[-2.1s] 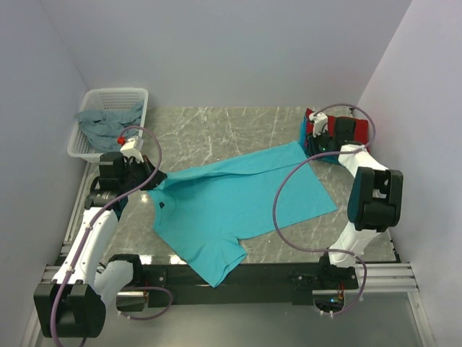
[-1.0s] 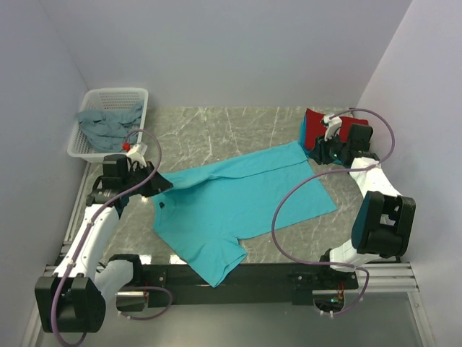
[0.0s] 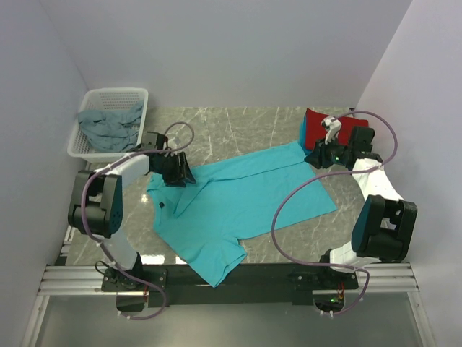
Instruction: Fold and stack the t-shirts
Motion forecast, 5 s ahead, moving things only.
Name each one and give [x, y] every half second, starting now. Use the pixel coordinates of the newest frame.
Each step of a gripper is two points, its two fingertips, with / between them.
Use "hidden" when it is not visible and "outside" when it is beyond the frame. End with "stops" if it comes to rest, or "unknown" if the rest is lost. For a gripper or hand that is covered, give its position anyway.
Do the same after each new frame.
turquoise t-shirt: [238, 203] [238, 203] [238, 203] [238, 203] [238, 203] [234, 202] [229, 200] [224, 199] [223, 195] stops
robot's left gripper: [185, 185]/[195, 182] [187, 182]/[194, 181] [194, 186]/[194, 186] [210, 191]/[214, 191] [206, 185]/[215, 186] [174, 177]/[175, 177] [169, 177]/[169, 177] [163, 171]/[163, 171] [163, 168]/[163, 168] [164, 159]/[164, 159] [169, 135]/[177, 133]
robot's right gripper: [305, 159]/[309, 156] [307, 159]/[312, 156] [309, 158]/[314, 156] [311, 158]/[315, 156] [311, 159]/[316, 156] [310, 160]/[315, 158] [300, 158]/[304, 155] [281, 153]/[282, 152] [282, 151]/[282, 151] [282, 143]/[282, 143] [277, 125]/[279, 123]

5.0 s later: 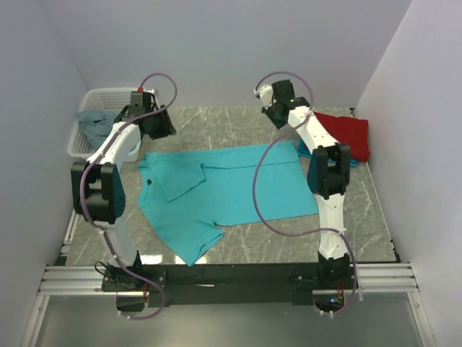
turquoise t-shirt: [222, 192] [222, 192] [222, 192] [220, 190] [217, 184] [216, 180] [216, 180] [216, 180] [216, 180] [217, 180] [219, 178]
robot's left gripper: [169, 135]/[177, 133] [248, 153]/[248, 153] [260, 155]/[260, 155] [258, 152]/[258, 152] [241, 140]/[242, 140] [240, 134]/[245, 131] [158, 109]/[182, 107] [142, 168]/[165, 168] stops
robot's right gripper: [277, 125]/[279, 123] [298, 144]/[301, 142] [302, 166]/[305, 164] [306, 165]/[309, 163] [308, 166]/[311, 164] [301, 167]/[304, 165] [264, 120]/[264, 120] [261, 131]/[261, 131] [265, 135]/[265, 135] [274, 135]/[274, 135] [278, 134]/[278, 134]

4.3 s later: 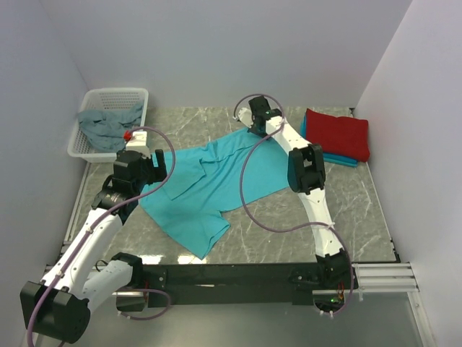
robot's left gripper: [141, 165]/[164, 165] [142, 166]/[165, 166] [147, 169]/[172, 170] [202, 193]/[211, 216] [215, 243]/[214, 256] [208, 244]/[208, 257] [208, 248]/[208, 248] [194, 248]/[194, 248] [183, 247]/[183, 247] stops
robot's right gripper: [270, 135]/[270, 135] [278, 135]/[278, 135] [270, 138]/[274, 133] [278, 173]/[280, 162] [295, 185]/[299, 174] [297, 187]/[301, 177] [298, 190]/[301, 180] [309, 201]/[308, 189] [310, 191]/[308, 181] [312, 189]/[310, 181] [310, 184]/[310, 184]

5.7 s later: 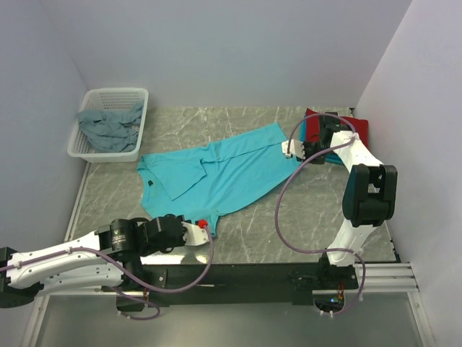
turquoise t-shirt: [216, 178] [218, 176] [219, 173] [219, 171] [219, 168] [218, 166] stops
robot's left gripper: [182, 226]/[182, 226] [189, 209]/[189, 209] [186, 192]/[186, 192] [178, 182]/[178, 182] [173, 161]/[173, 161] [169, 154]/[169, 154] [169, 154]/[169, 154] [168, 154]/[168, 154] [168, 151]/[168, 151] [171, 144]/[171, 144] [174, 142]/[174, 142]
robot's right gripper: [306, 162]/[306, 162] [304, 161]/[304, 161] [297, 156]/[297, 156] [297, 148]/[297, 148] [296, 149]/[296, 149] [298, 145]/[298, 145] [298, 148]/[298, 148] [295, 145]/[297, 142] [287, 137]/[292, 132] [281, 148]/[285, 143] [279, 148]/[284, 143]

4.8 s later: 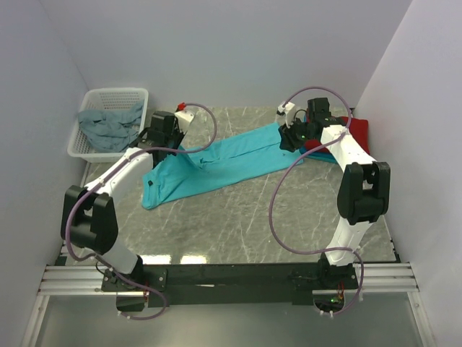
turquoise t-shirt: [219, 164] [218, 163] [218, 162] [218, 162] [218, 162] [218, 163] [218, 163] [218, 163] [218, 166] [226, 183] [232, 194]
robot's left gripper: [173, 143]/[173, 143] [176, 137]/[176, 137] [178, 140]/[178, 140] [178, 139]/[178, 139] [177, 141]/[180, 143] [149, 136]/[175, 137] [149, 199]/[161, 183] [151, 207]/[158, 191] [142, 206]/[145, 194] [135, 202]/[137, 196] [121, 185]/[130, 166]
robot's right gripper: [280, 148]/[284, 143] [279, 148]/[284, 143] [279, 148]/[283, 143] [279, 148]/[283, 143] [278, 149]/[282, 144] [276, 177]/[280, 160] [276, 180]/[274, 166] [276, 165]/[276, 164] [278, 173]/[278, 173] [287, 204]/[287, 204] [274, 218]/[272, 206]

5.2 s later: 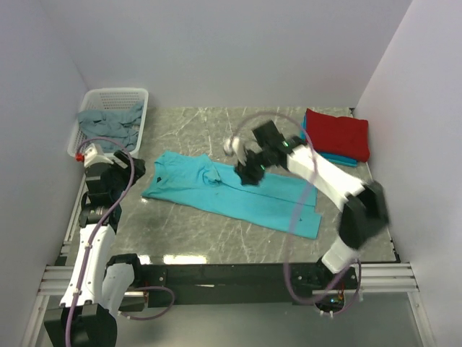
turquoise t-shirt: [232, 194] [233, 193] [233, 190] [240, 184] [254, 174] [254, 173] [255, 173] [254, 174] [249, 177] [236, 184] [217, 187]
robot's left gripper: [127, 173]/[142, 161] [136, 173]/[153, 168] [135, 171]/[153, 166] [136, 171]/[153, 166] [148, 173]/[161, 168] [178, 150]/[188, 142] [179, 158]/[187, 151] [184, 151]/[191, 144] [190, 142]/[192, 141] [183, 134]/[183, 134] [173, 126]/[181, 121]
robot's right gripper: [242, 184]/[244, 175] [216, 162]/[225, 159] [210, 165]/[213, 164] [235, 146]/[235, 146] [261, 132]/[269, 130] [266, 207]/[270, 197] [266, 218]/[270, 207] [262, 224]/[266, 213] [265, 214]/[265, 214] [231, 226]/[231, 226] [198, 223]/[201, 211]

